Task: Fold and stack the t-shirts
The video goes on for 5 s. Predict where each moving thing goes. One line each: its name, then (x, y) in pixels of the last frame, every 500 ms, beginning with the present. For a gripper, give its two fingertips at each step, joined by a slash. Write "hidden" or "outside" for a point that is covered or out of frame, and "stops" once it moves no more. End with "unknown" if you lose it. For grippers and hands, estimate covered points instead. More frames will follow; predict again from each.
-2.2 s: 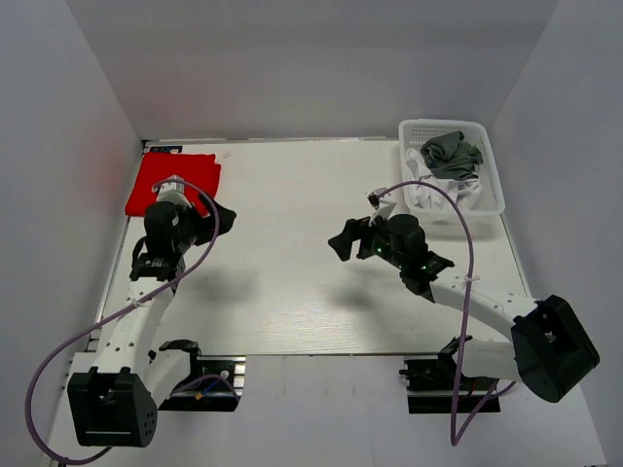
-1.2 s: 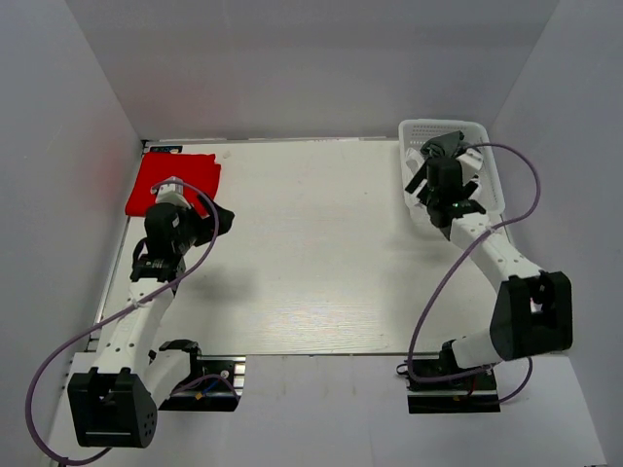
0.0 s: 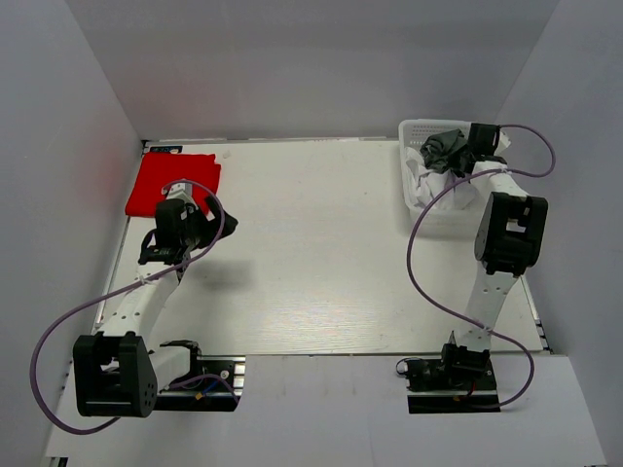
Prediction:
dark green t-shirt: (449, 153) (407, 156) (343, 163) (290, 195) (279, 225) (279, 225) (279, 223) (297, 224) (319, 228) stops
white t-shirt: (443, 182) (412, 186) (364, 194) (336, 219) (338, 240) (336, 239) (336, 237) (363, 197) (401, 147) (435, 141) (466, 143)
robot's right gripper: (451, 165)/(451, 165) (465, 95)/(465, 95) (394, 43)/(394, 43) (321, 191)/(332, 185) (318, 240)/(341, 223) (338, 236)/(362, 220) (337, 239)/(346, 234) (378, 190)/(379, 190) (432, 118)/(434, 118) (490, 105)/(491, 105) (532, 100)/(533, 101)

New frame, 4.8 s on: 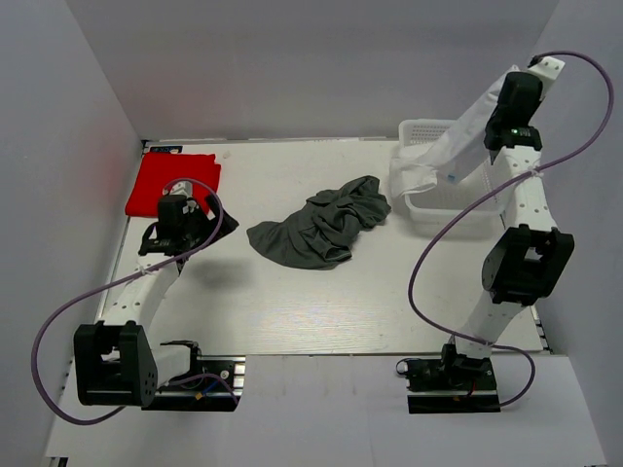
dark green t-shirt: (319, 228) (319, 228) (319, 228) (319, 228) (319, 228) (319, 228) (318, 231) (320, 221) (339, 160) (322, 182) (314, 221)
white t-shirt: (455, 145) (482, 139) (461, 163) (444, 181) (444, 180) (444, 180) (444, 180) (444, 180) (444, 180) hidden (444, 180)
robot's left gripper: (212, 237)/(236, 223) (213, 238)/(237, 224) (214, 238)/(238, 225) (233, 240)/(258, 229) (254, 235)/(259, 233) (252, 240)/(252, 240) (246, 242)/(246, 242) (244, 234)/(244, 234) (190, 163)/(190, 163) (95, 164)/(95, 164) (149, 169)/(149, 169)
robot's right gripper: (514, 111)/(515, 111) (513, 106)/(514, 106) (456, 160)/(483, 171) (426, 147)/(459, 152) (348, 223)/(376, 215) (347, 190)/(377, 190) (351, 181)/(377, 183) (364, 185)/(364, 185) (429, 115)/(429, 115) (477, 125)/(477, 125) (404, 141)/(404, 141)

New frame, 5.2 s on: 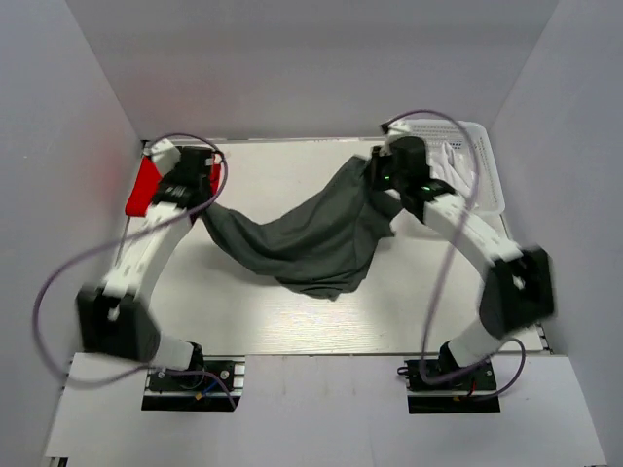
dark green t-shirt: (313, 236) (308, 240) (308, 240) (308, 240) (308, 240) (310, 240) (316, 234) (307, 188) (305, 130) (305, 213) (308, 234)
robot's left gripper: (186, 191)/(186, 191) (186, 211)/(213, 195) (277, 196)/(306, 199) (288, 227)/(318, 231) (204, 253)/(231, 238) (219, 251)/(225, 247) (220, 215)/(220, 215) (214, 112)/(214, 112) (191, 86)/(191, 86) (225, 246)/(225, 246) (211, 282)/(236, 262)
robot's right gripper: (364, 172)/(370, 171) (348, 181)/(375, 178) (396, 215)/(424, 226) (385, 228)/(413, 231) (360, 221)/(384, 215) (367, 223)/(372, 221) (366, 202)/(366, 202) (381, 104)/(381, 104) (408, 73)/(408, 73) (389, 239)/(389, 239) (388, 251)/(415, 256)

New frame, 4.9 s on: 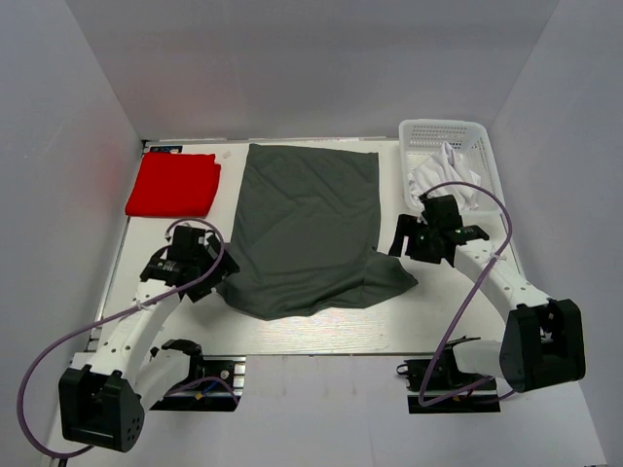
dark green t-shirt: (308, 234) (308, 234) (306, 239) (304, 249) (308, 251) (310, 250) (311, 253) (309, 258) stops
robot's left gripper: (211, 289)/(236, 269) (236, 250)/(259, 234) (245, 243)/(269, 228) (243, 242)/(267, 228) (230, 255)/(256, 241) (227, 280)/(252, 264) (230, 252)/(255, 237) (250, 193)/(275, 183) (236, 196)/(263, 189) (246, 184)/(272, 178) (247, 188)/(273, 181)
robot's right gripper: (390, 252)/(414, 257) (352, 280)/(376, 276) (336, 292)/(360, 291) (351, 336)/(376, 334) (313, 229)/(340, 227) (323, 205)/(349, 204) (340, 232)/(366, 235) (330, 292)/(357, 291) (343, 246)/(373, 248) (352, 224)/(380, 226) (344, 206)/(371, 207)

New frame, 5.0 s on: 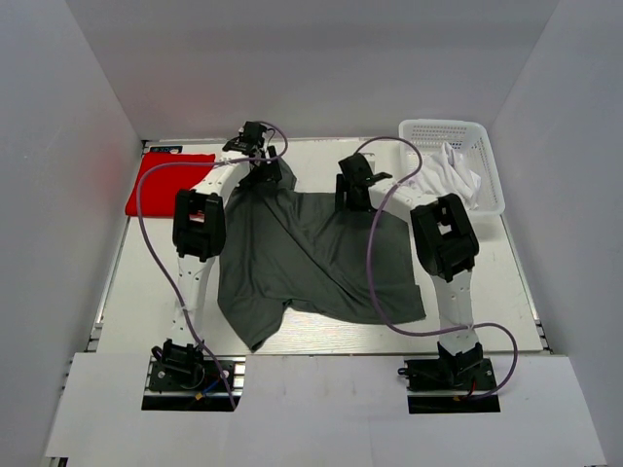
dark green t-shirt: (306, 256) (300, 239) (299, 236) (299, 236) (299, 236) (299, 236) (299, 236) (299, 237) (301, 240) (306, 231) (306, 220)
robot's left gripper: (248, 188)/(274, 182) (232, 180)/(256, 170) (226, 193)/(253, 182) (222, 307)/(245, 291) (235, 328)/(250, 316) (246, 326)/(246, 326) (246, 325)/(246, 325) (244, 328)/(244, 328) (243, 329)/(243, 329) (251, 252)/(251, 252) (236, 214)/(236, 214)
robot's right gripper: (345, 208)/(371, 209) (344, 188)/(370, 190) (347, 188)/(376, 190) (358, 213)/(387, 216) (363, 210)/(392, 216) (373, 223)/(403, 229) (395, 288)/(424, 295) (411, 296)/(412, 296) (416, 298)/(416, 298) (401, 253)/(401, 253) (407, 228)/(407, 228)

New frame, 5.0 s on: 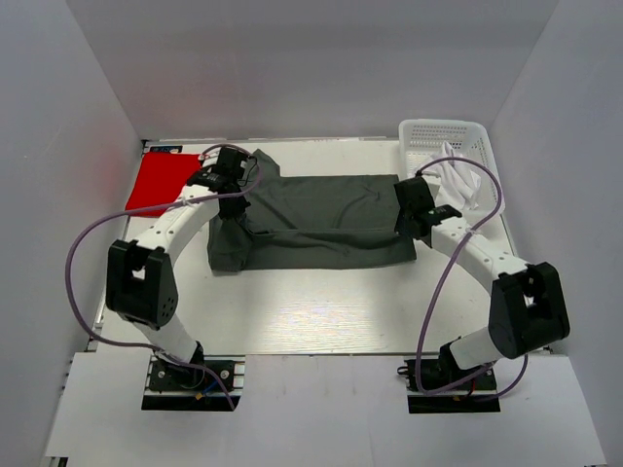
dark green t-shirt: (306, 220) (305, 216) (305, 216) (305, 216) (305, 220) (307, 251) (308, 266) stops
robot's left gripper: (236, 214)/(236, 214) (225, 191)/(249, 186) (200, 241)/(227, 228) (201, 264)/(217, 251) (213, 253)/(213, 253) (208, 297)/(208, 297) (191, 302)/(206, 279) (216, 208)/(239, 193) (242, 199)/(253, 196) (248, 201)/(248, 201) (247, 206)/(247, 206)
robot's right gripper: (407, 228)/(407, 228) (399, 214)/(405, 215) (376, 226)/(404, 230) (392, 244)/(420, 253) (411, 246)/(411, 246) (422, 279)/(422, 279) (407, 259)/(436, 271) (372, 208)/(401, 214) (368, 202)/(395, 208) (371, 194)/(397, 200) (377, 202)/(387, 205)

